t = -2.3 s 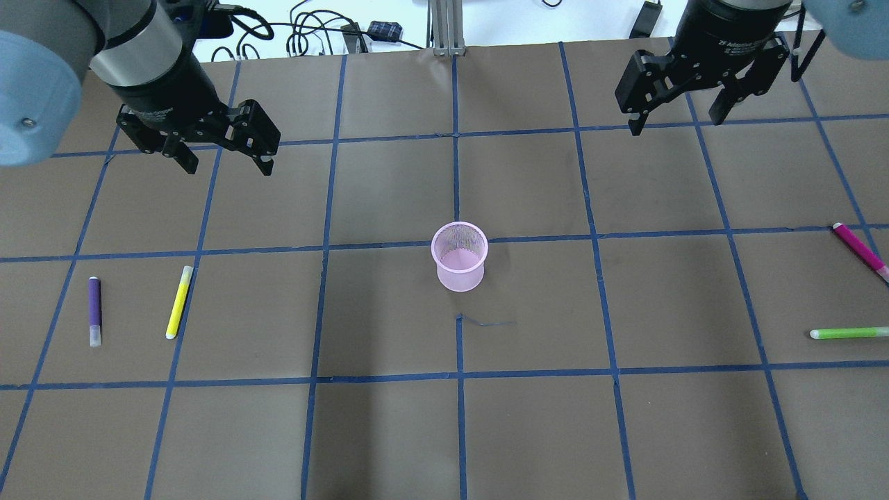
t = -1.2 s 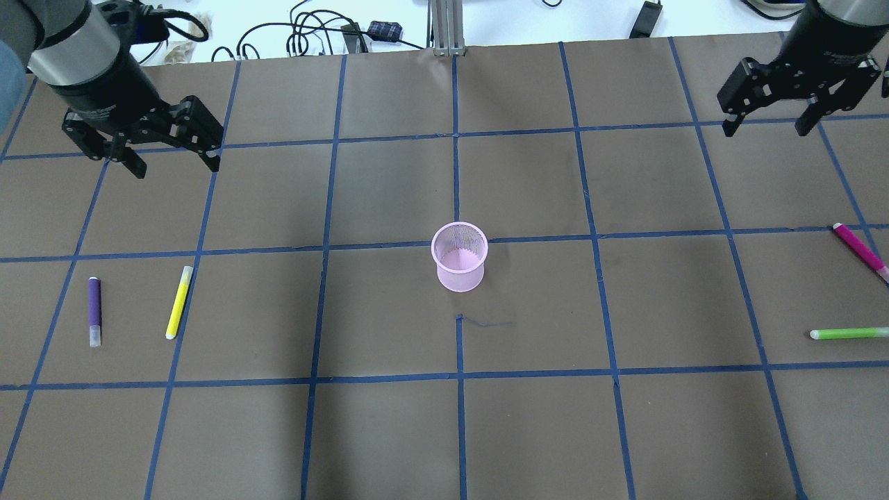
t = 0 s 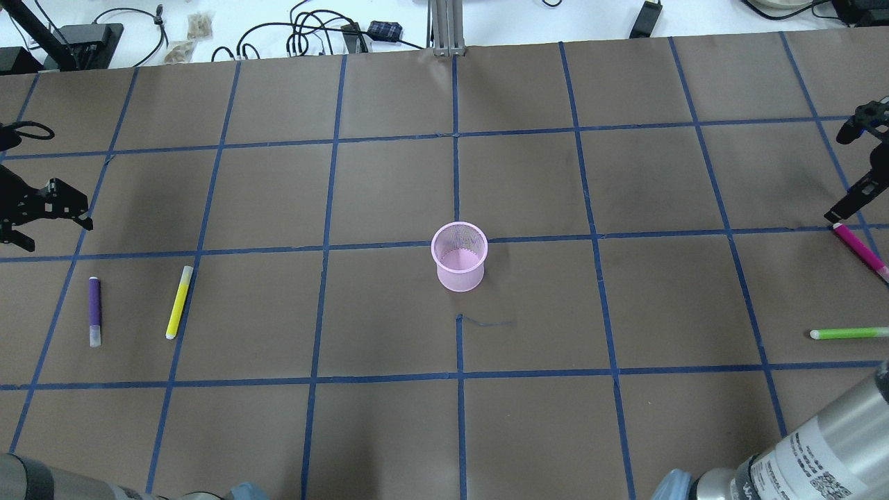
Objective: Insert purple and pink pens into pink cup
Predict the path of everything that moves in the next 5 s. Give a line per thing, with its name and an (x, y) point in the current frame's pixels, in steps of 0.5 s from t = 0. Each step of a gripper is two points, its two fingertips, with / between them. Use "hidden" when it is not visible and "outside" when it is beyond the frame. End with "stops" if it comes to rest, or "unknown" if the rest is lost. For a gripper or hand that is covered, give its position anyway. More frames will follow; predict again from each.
purple pen: (94, 311) (94, 311) (94, 311) (94, 311) (87, 300) (81, 289) (79, 265) (99, 219) (168, 190) (251, 176) (340, 184)
pink pen: (864, 254) (864, 254) (871, 246) (866, 224) (713, 207) (561, 190) (458, 187) (453, 214) (454, 239) (456, 250) (456, 250)
robot's left gripper: (37, 246)/(90, 226) (49, 273)/(99, 254) (64, 286)/(109, 269) (77, 290)/(112, 277) (85, 290)/(106, 282) (83, 281)/(92, 278) (67, 237)/(77, 234) (84, 188)/(95, 185) (150, 155)/(161, 152) (236, 150)/(246, 146) (320, 154)/(329, 148)
robot's right gripper: (834, 216)/(864, 189) (840, 237)/(864, 214) (850, 236)/(859, 228) (845, 208)/(851, 203) (677, 155)/(685, 151) (501, 140)/(510, 136) (437, 166)/(446, 161) (434, 186)/(443, 182) (429, 200)/(450, 190) (473, 173)/(524, 154) (611, 128)/(673, 109)

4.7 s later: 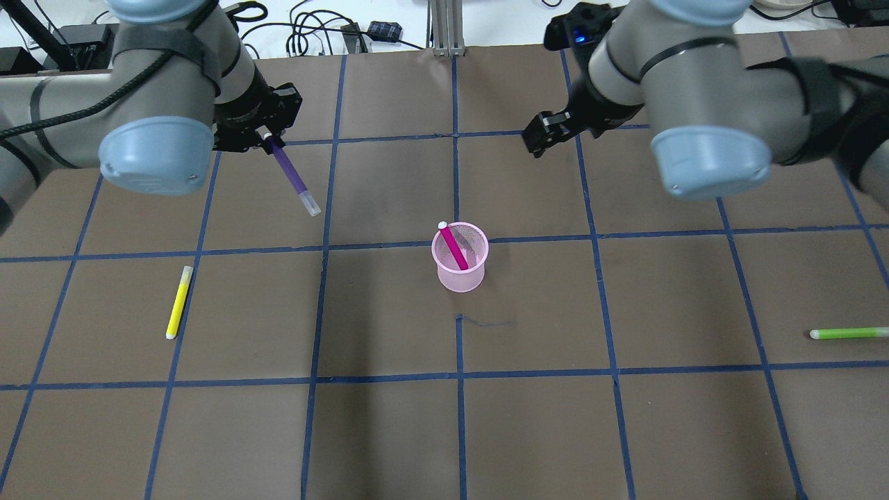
purple pen: (290, 172) (374, 192) (429, 209) (439, 215) hidden hidden hidden (451, 251) stops
robot's left gripper: (273, 148)/(282, 142) (352, 167)/(361, 161) (395, 184)/(402, 176) (407, 193)/(414, 186) (417, 215)/(423, 207) (423, 223)/(430, 214) (420, 234)/(450, 201) (385, 209)/(434, 181) (301, 187)/(361, 173) (197, 193)/(266, 190) (171, 205)/(243, 202)
robot's right gripper: (540, 149)/(595, 131) (649, 118)/(715, 96) (670, 136)/(741, 115) (625, 170)/(696, 165) (612, 184)/(682, 184) (611, 184)/(681, 184) (621, 183)/(692, 182) (633, 180)/(707, 180) (641, 163)/(718, 164) stops

